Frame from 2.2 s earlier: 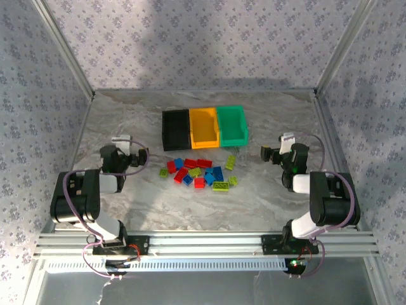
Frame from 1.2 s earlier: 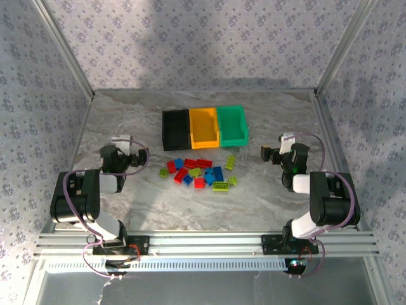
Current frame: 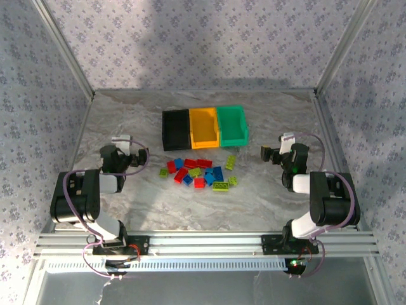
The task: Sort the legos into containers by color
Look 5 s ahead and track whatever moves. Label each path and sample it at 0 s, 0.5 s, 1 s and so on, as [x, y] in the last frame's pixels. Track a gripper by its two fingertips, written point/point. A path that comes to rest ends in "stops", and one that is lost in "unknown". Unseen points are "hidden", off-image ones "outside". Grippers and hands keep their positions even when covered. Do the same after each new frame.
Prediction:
robot's left gripper: [125, 146]/[145, 148] [125, 146]/[145, 148] [122, 144]/[142, 145] [113, 145]/[134, 141] [167, 146]/[187, 152] [202, 159]/[216, 173] [227, 158]/[237, 169] [230, 162]/[239, 169] [227, 159]/[237, 167] [223, 157]/[235, 165] [225, 154]/[236, 162]
robot's right gripper: [265, 146]/[285, 144] [264, 147]/[285, 145] [270, 140]/[293, 139] [285, 141]/[306, 148] [273, 145]/[294, 150] [268, 143]/[289, 148] stops

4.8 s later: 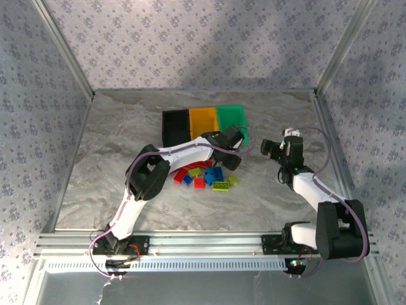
robot's left gripper: [222, 156]/[234, 164] [225, 156]/[235, 163] [221, 158]/[231, 165] [222, 154]/[232, 161] [223, 161]/[230, 165] [223, 157]/[228, 160] [205, 124]/[212, 126] [197, 131]/[208, 135] [174, 147]/[185, 150] [153, 155]/[165, 155] [150, 155]/[162, 153]
robot's right gripper: [267, 142]/[288, 146] [268, 142]/[289, 146] [268, 141]/[289, 146] [269, 142]/[290, 147] [269, 141]/[290, 147] [270, 141]/[291, 147] [271, 141]/[292, 147] [271, 141]/[291, 147] [256, 149]/[275, 153] [224, 146]/[245, 144] [195, 166]/[214, 160]

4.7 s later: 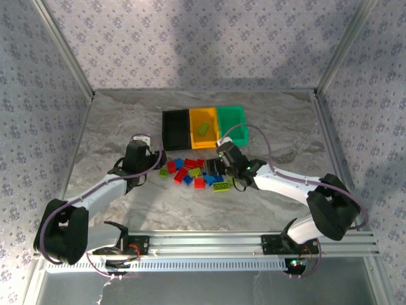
long red brick: [204, 163] hidden hidden hidden hidden hidden hidden hidden hidden hidden [228, 130]
red brick: [190, 163] [190, 163] [190, 163] [191, 163] [191, 163] [197, 160] [194, 157] stops
robot's right gripper: [209, 163]/[230, 158] [185, 167]/[204, 160] [198, 163]/[214, 160] [195, 164]/[212, 161] [197, 163]/[214, 161] [210, 164]/[227, 163] [210, 164]/[223, 163] [220, 136]/[233, 136] [227, 123]/[241, 124] [223, 125]/[239, 126] [210, 160]/[225, 155]

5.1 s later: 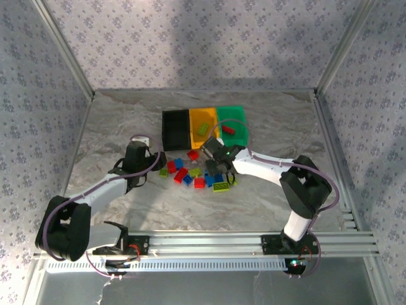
long blue brick: [218, 175] hidden hidden hidden hidden hidden hidden [174, 133] stops
small blue brick: [210, 180] [207, 182] [204, 181] [200, 180] stops
robot's left gripper: [151, 158]/[163, 156] [151, 158]/[163, 156] [151, 159]/[162, 157] [148, 155]/[160, 153] [148, 155]/[160, 152] [143, 157]/[154, 153] [139, 159]/[150, 154] [142, 160]/[153, 155] [148, 158]/[157, 154] [163, 161]/[173, 159] [166, 164]/[176, 164]
robot's right gripper: [213, 167]/[228, 162] [214, 177]/[229, 173] [209, 175]/[223, 172] [222, 175]/[229, 175] [229, 155]/[236, 155] [201, 135]/[209, 134] [172, 126]/[181, 125] [173, 139]/[186, 136] [207, 168]/[221, 165] [215, 171]/[229, 170] [222, 168]/[236, 168]

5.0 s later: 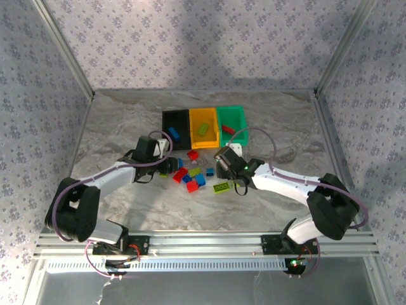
small blue brick: [179, 163] hidden hidden hidden [184, 162] [186, 160] stops
robot's left gripper: [166, 164]/[176, 164] [170, 164]/[180, 165] [160, 168]/[171, 169] [161, 162]/[173, 164] [165, 160]/[177, 162] [170, 159]/[176, 159] [173, 159]/[178, 160] [191, 139]/[196, 140] [215, 128]/[220, 130] [224, 123]/[234, 126] [220, 128]/[233, 132]
robot's right gripper: [222, 168]/[236, 167] [224, 168]/[238, 168] [226, 168]/[240, 168] [227, 168]/[241, 168] [230, 167]/[244, 168] [231, 168]/[245, 169] [236, 166]/[250, 168] [259, 159]/[273, 163] [255, 166]/[269, 168] stops

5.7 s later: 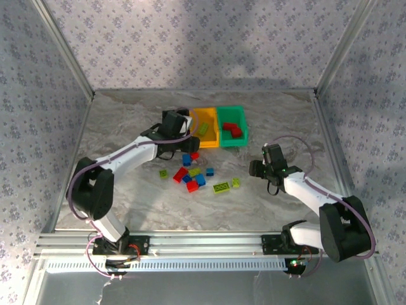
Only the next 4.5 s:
robot's left gripper: [183, 142]/[196, 144] [165, 152]/[178, 153] [159, 156]/[172, 158] stops
robot's right gripper: [253, 167]/[267, 169] [240, 173]/[253, 174] [228, 175]/[241, 175] [228, 179]/[241, 179] [231, 179]/[242, 179] [231, 179]/[239, 179] [229, 175]/[236, 176] [206, 146]/[213, 146] [201, 133]/[208, 132] [199, 136]/[209, 134]

